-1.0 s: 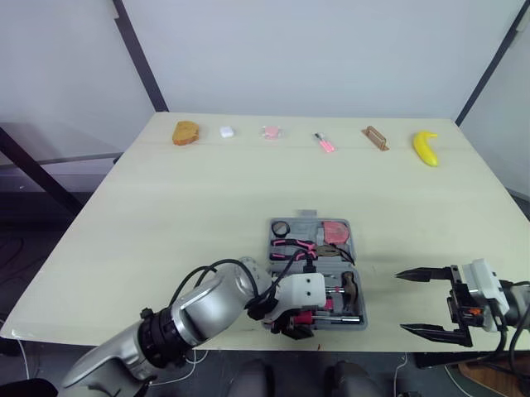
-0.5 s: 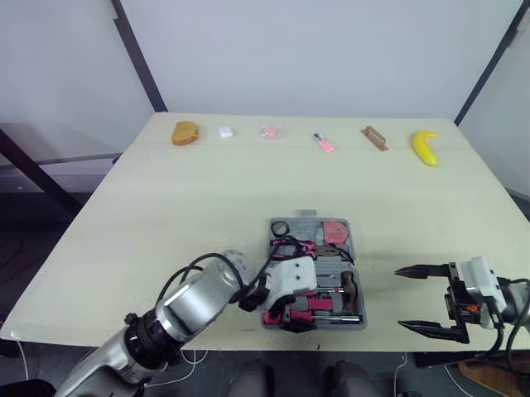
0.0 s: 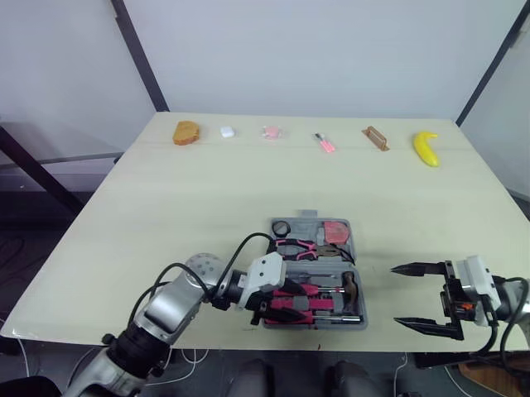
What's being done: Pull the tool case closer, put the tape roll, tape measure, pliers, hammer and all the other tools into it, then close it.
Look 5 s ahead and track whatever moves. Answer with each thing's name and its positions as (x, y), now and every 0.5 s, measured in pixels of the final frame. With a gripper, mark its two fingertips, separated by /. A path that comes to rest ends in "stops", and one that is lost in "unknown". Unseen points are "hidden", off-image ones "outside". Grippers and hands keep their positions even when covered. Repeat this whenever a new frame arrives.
grey plastic tool case: (314, 274) (314, 274) (314, 274) (314, 274) (314, 274) (314, 274) (314, 274) (314, 274) (316, 279) (317, 286) (316, 288)
black tape roll: (281, 228) (281, 228) (281, 228) (281, 228) (281, 228) (281, 228) (281, 228) (281, 228) (282, 233) (281, 238) (281, 240)
pink tape measure: (335, 232) (335, 232) (335, 232) (335, 232) (335, 232) (335, 232) (335, 232) (335, 232) (337, 237) (338, 241) (338, 243)
pink and black pliers: (304, 250) (304, 250) (304, 250) (304, 250) (304, 250) (304, 250) (304, 250) (304, 250) (306, 255) (306, 261) (306, 263)
pink-handled hammer: (313, 290) (313, 290) (313, 290) (313, 290) (313, 290) (313, 290) (313, 290) (313, 290) (316, 297) (316, 304) (316, 306)
pink-handled screwdriver: (311, 318) (311, 318) (311, 318) (311, 318) (311, 318) (311, 318) (311, 318) (311, 318) (314, 326) (316, 334) (315, 337)
pink bit holder: (300, 304) (300, 304) (300, 304) (300, 304) (300, 304) (300, 304) (300, 304) (300, 304) (302, 311) (303, 319) (302, 321)
thin tester screwdriver: (302, 276) (302, 276) (302, 276) (302, 276) (302, 276) (302, 276) (302, 276) (302, 276) (305, 282) (306, 289) (305, 290)
left gripper: (307, 317)/(307, 292) (313, 315)/(312, 308) (316, 322)/(315, 318) (296, 292)/(296, 289) (271, 261)/(271, 258) (254, 262)/(254, 260) (267, 266)/(267, 264) (272, 265)/(271, 263) (275, 270)/(274, 268) (276, 277)/(275, 275) (275, 278)/(274, 277)
right gripper: (390, 270)/(393, 318) (390, 268)/(393, 317) (390, 268)/(393, 317) (387, 256)/(382, 296) (382, 246)/(371, 274) (368, 259)/(364, 268) (353, 265)/(353, 267) (350, 265)/(350, 267) (352, 270)/(352, 272) (352, 275)/(352, 277) (353, 278)/(353, 280)

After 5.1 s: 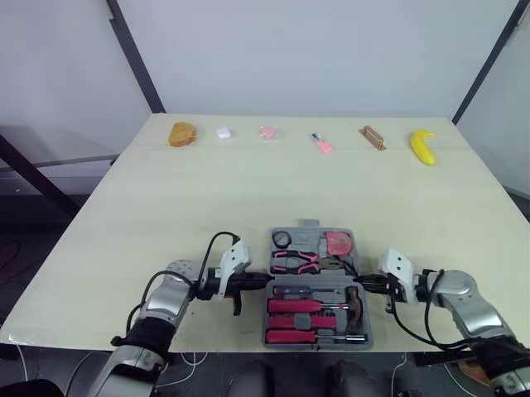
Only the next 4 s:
grey plastic tool case: (316, 289) (316, 289) (316, 289) (314, 290) (313, 290) (312, 289) (311, 289) (314, 305) (316, 314)
left gripper: (275, 279)/(274, 277) (268, 282)/(267, 280) (267, 292)/(267, 289) (275, 313)/(275, 310) (283, 329)/(283, 326) (285, 330)/(284, 326) (287, 330)/(286, 327) (235, 307)/(227, 292) (204, 293)/(192, 270)
right gripper: (353, 279)/(353, 280) (364, 278)/(364, 280) (364, 271)/(365, 274) (350, 255)/(351, 258) (338, 242)/(339, 244) (335, 237)/(335, 240) (331, 233)/(332, 236) (367, 261)/(367, 280) (388, 277)/(388, 307)

